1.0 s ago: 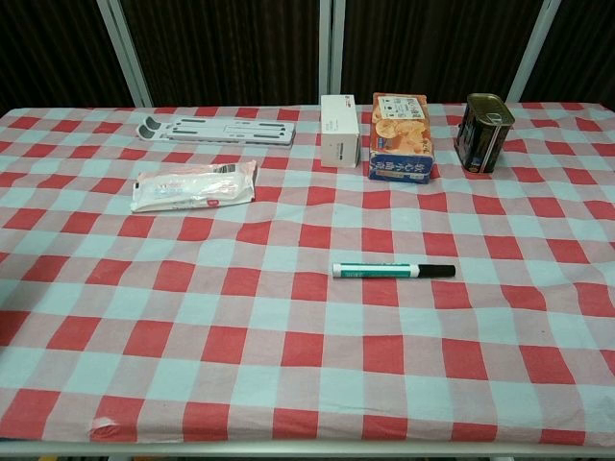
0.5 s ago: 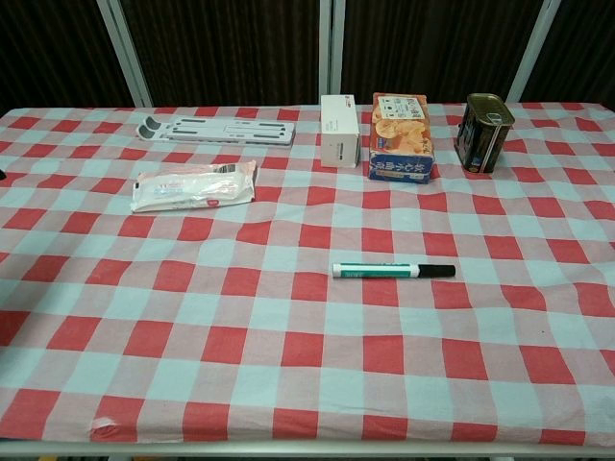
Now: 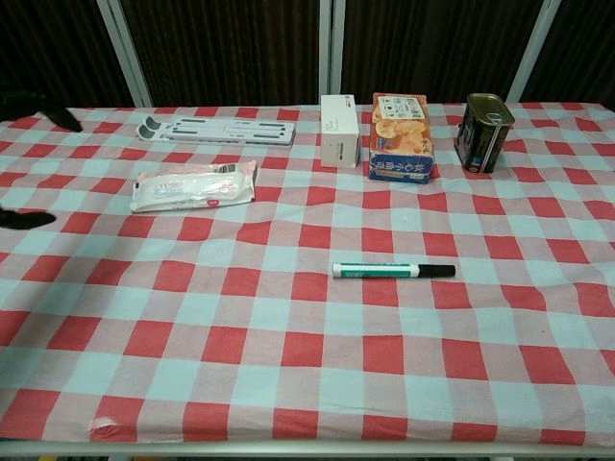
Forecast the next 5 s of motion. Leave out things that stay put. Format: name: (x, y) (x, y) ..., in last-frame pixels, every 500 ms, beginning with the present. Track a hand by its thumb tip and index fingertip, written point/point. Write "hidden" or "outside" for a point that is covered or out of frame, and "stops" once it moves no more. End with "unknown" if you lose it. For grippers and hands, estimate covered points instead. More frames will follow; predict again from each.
green and white marker pen: (381, 271) (381, 271) (381, 271) (381, 271) (381, 271) (380, 271) (380, 267) (379, 245) (374, 213) (374, 199) (380, 198)
black marker cap: (437, 271) (437, 271) (437, 271) (437, 271) (437, 271) (437, 270) (435, 263) (434, 236) (432, 206) (434, 193) (440, 192)
left robot hand: (54, 218)/(80, 130) (221, 190)/(250, 120) (328, 224)/(346, 181) (377, 262)/(387, 226) (378, 276)/(385, 242) (361, 286)/(369, 257) (358, 280)/(365, 259) (365, 261)/(365, 240) (358, 227)/(360, 207) (357, 213)/(359, 192) (361, 212)/(363, 192)
right robot hand: outside outside outside outside outside outside outside outside (504, 210)/(478, 157) (464, 206)/(444, 166) (435, 204)/(424, 178)

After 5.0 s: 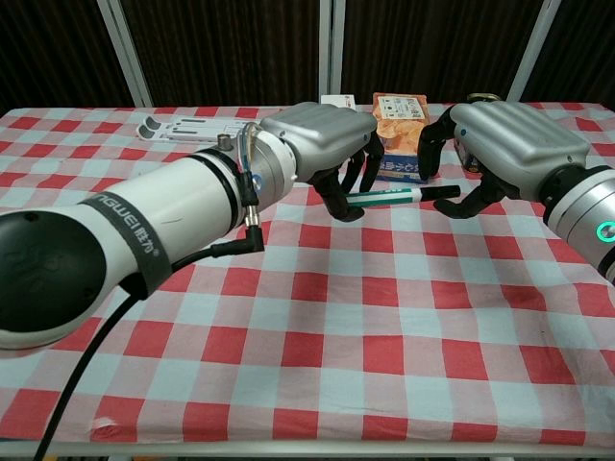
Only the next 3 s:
green and white marker pen: (380, 198) (383, 197) (381, 197) (351, 203) (308, 233) (290, 245) (290, 245)
black marker cap: (440, 192) (445, 191) (444, 191) (469, 201) (486, 230) (467, 250) (454, 257)
left robot hand: (361, 212)/(363, 192) (365, 210)/(367, 190) (361, 211)/(362, 191) (328, 217)/(331, 194) (281, 238)/(291, 209) (231, 234)/(245, 193) (98, 196)/(103, 118)
right robot hand: (435, 204)/(424, 178) (431, 205)/(425, 183) (430, 203)/(426, 183) (456, 211)/(451, 190) (473, 236)/(465, 208) (485, 249)/(464, 199) outside

